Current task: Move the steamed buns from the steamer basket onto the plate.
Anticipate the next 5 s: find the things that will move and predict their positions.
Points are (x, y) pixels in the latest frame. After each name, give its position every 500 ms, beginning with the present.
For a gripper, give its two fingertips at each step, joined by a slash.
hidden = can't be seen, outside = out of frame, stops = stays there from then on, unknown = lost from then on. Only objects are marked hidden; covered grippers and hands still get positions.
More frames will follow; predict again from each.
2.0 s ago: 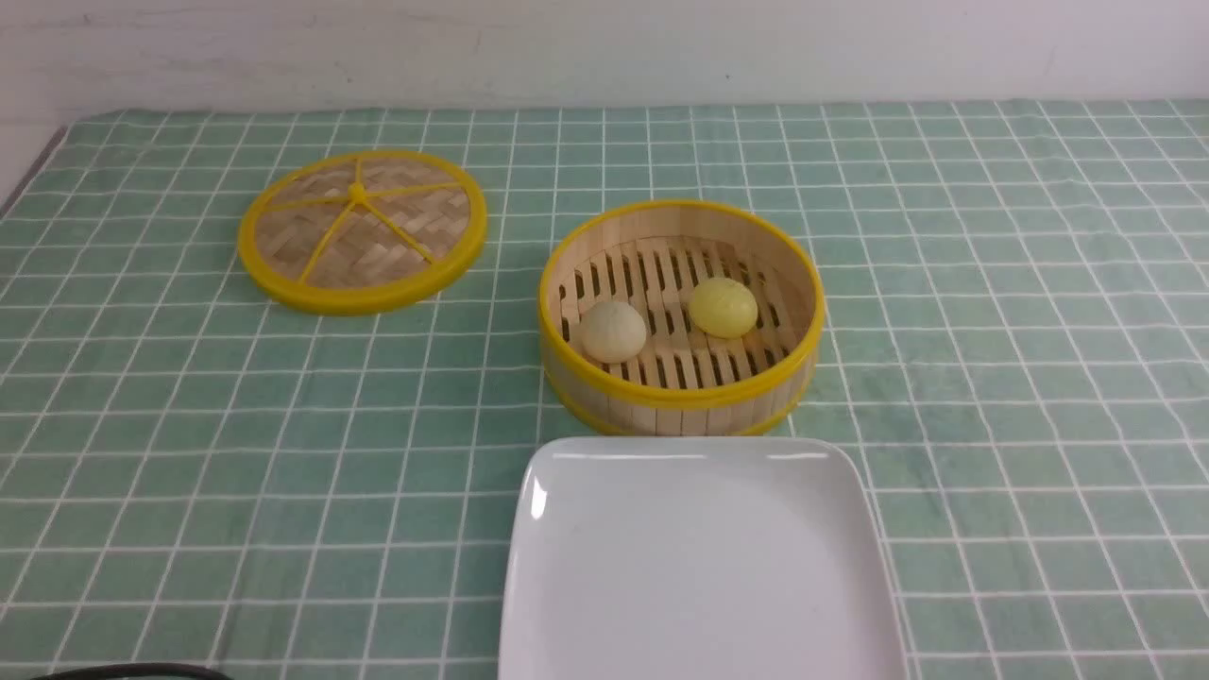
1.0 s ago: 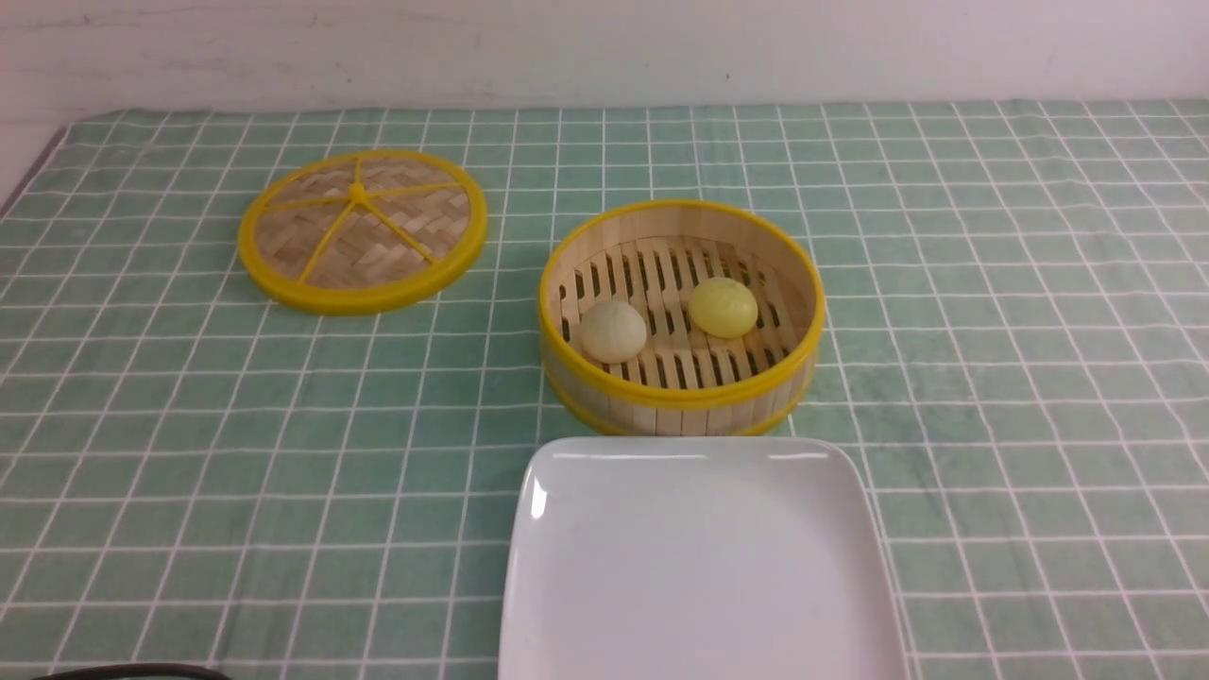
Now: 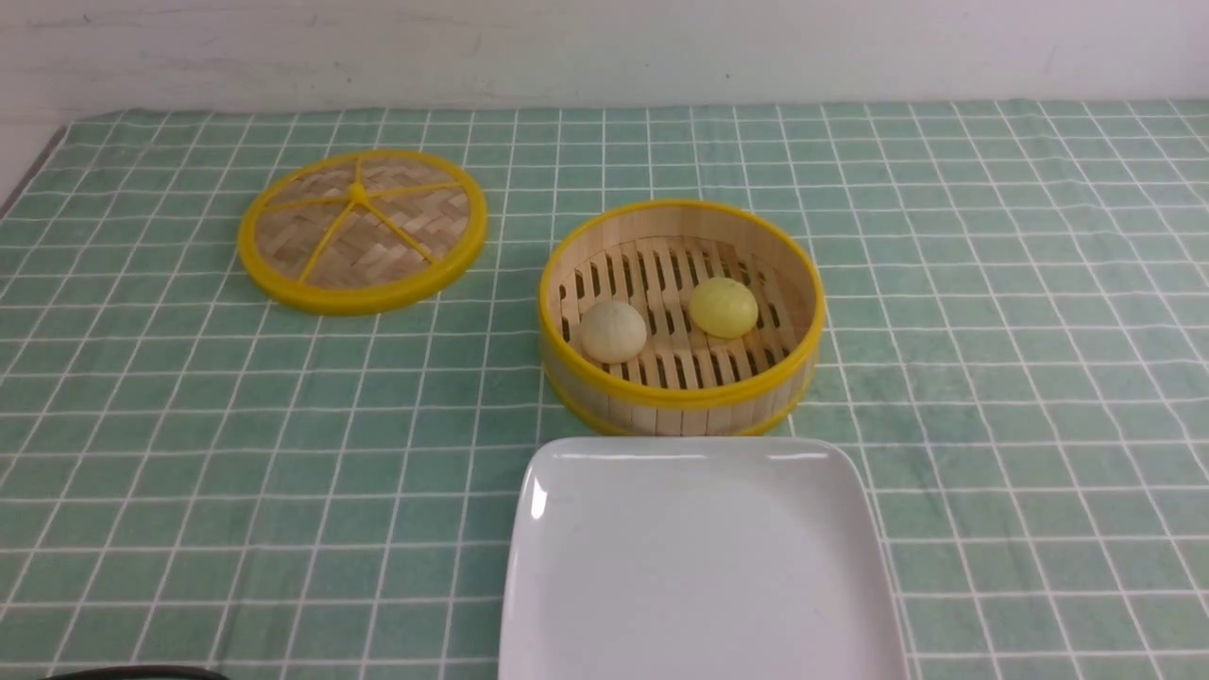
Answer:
yellow steamed bun: (722, 306) (722, 306) (722, 306) (722, 306) (722, 306) (722, 306) (722, 306) (722, 306) (725, 306) (729, 307) (753, 191)
robot's left gripper: outside outside outside outside outside/(20, 334) (128, 221)/(209, 223) (212, 221)/(280, 224) (207, 231)/(277, 237) (205, 239)/(275, 247) (198, 252)/(269, 263) (192, 263)/(259, 276)
robot's right gripper: outside outside outside outside (1207, 90)/outside (1017, 14)/(1045, 3) (806, 253)/(825, 231) (709, 265)/(747, 229) (706, 294)/(738, 259) (720, 301)/(734, 285) (735, 265)/(737, 264)

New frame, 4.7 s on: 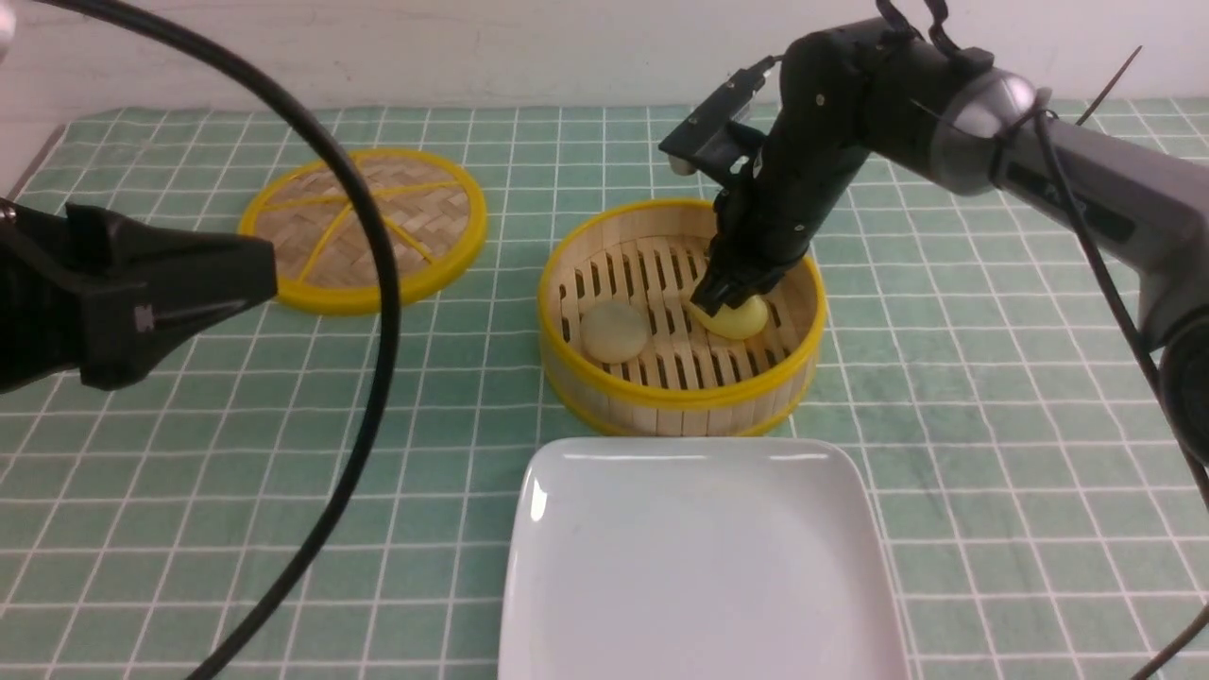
yellow steamed bun: (731, 308) (767, 113) (847, 190) (860, 368) (793, 506) (783, 516) (773, 525) stops
robot's left gripper: (198, 253)/(268, 264) (191, 268)/(255, 281) (186, 261)/(250, 274) (183, 257)/(248, 270) (193, 263)/(256, 273) (196, 265)/(258, 275) (209, 255)/(270, 265) (437, 217)/(473, 233) (567, 250)/(607, 272) (602, 283)/(633, 314) (598, 306)/(627, 338)
robot's right gripper: (728, 296)/(729, 294) (755, 125)/(756, 123) outside (869, 468)/(871, 467) (785, 486)/(786, 485) (770, 519)/(801, 479) (878, 99)/(953, 26) outside outside outside outside

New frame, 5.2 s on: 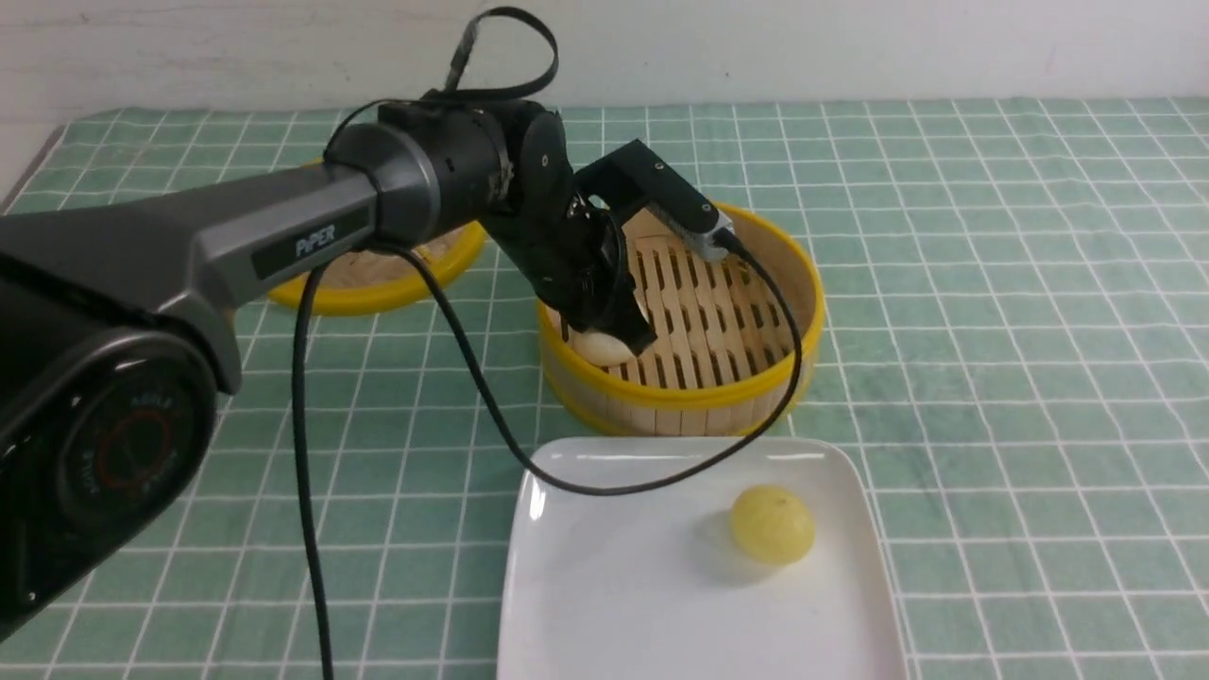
white steamed bun: (604, 334) (561, 32) (587, 304) (660, 413) (652, 491) (625, 520) (622, 531) stops
robot's left gripper: (609, 313)/(618, 323) outside (594, 284)/(598, 287) (691, 389)/(695, 392) (656, 481)/(659, 484) (625, 498)/(633, 504) (614, 453)/(672, 496) outside/(517, 31) outside outside outside

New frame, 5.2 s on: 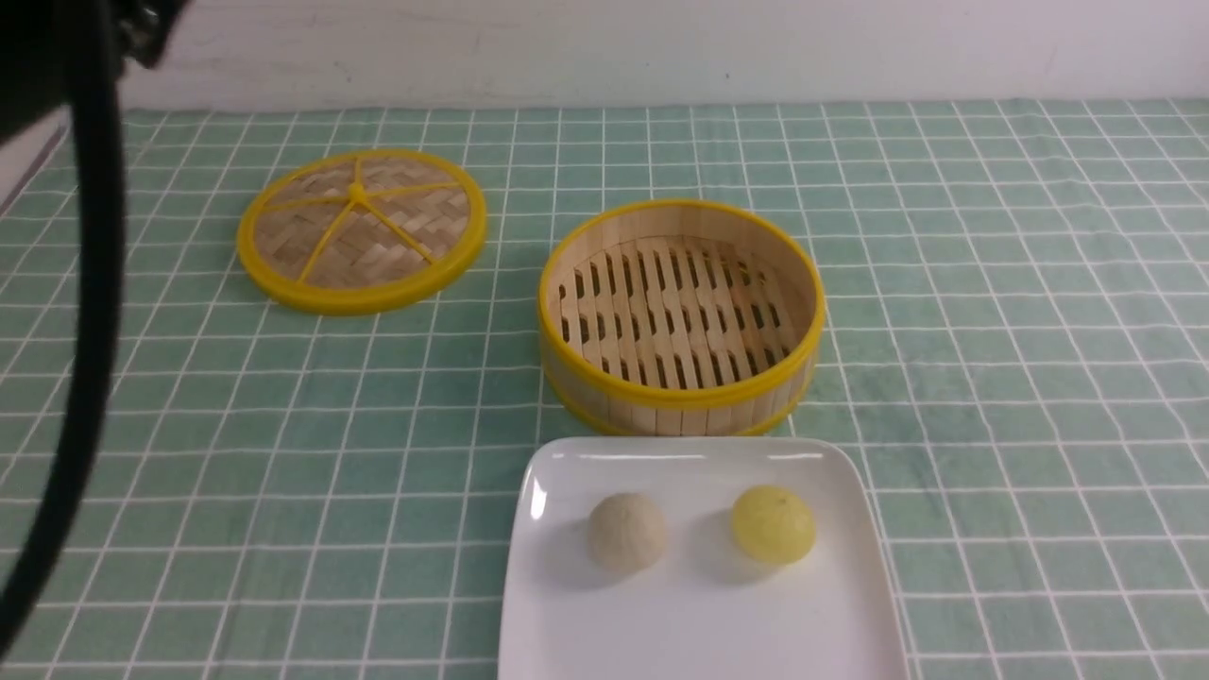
robot's left gripper: outside (535, 503)/(579, 569) (310, 179)/(376, 227) outside outside outside/(42, 493) (15, 468)/(72, 487) (14, 464)/(72, 483) (18, 438)/(76, 457) (15, 441)/(73, 459) (10, 423)/(70, 441)

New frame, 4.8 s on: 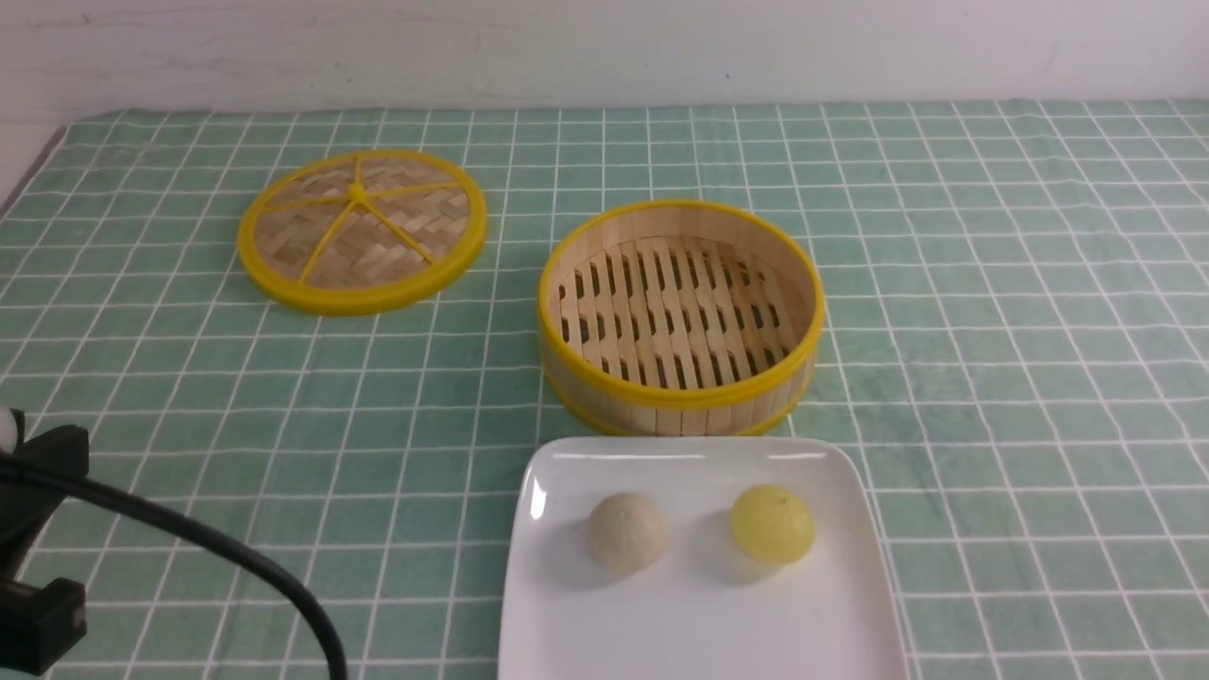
robot's left gripper: (15, 427)/(74, 445) (2, 420)/(62, 438) outside/(60, 435) (0, 409)/(61, 428) (17, 385)/(77, 404) outside outside outside outside outside outside

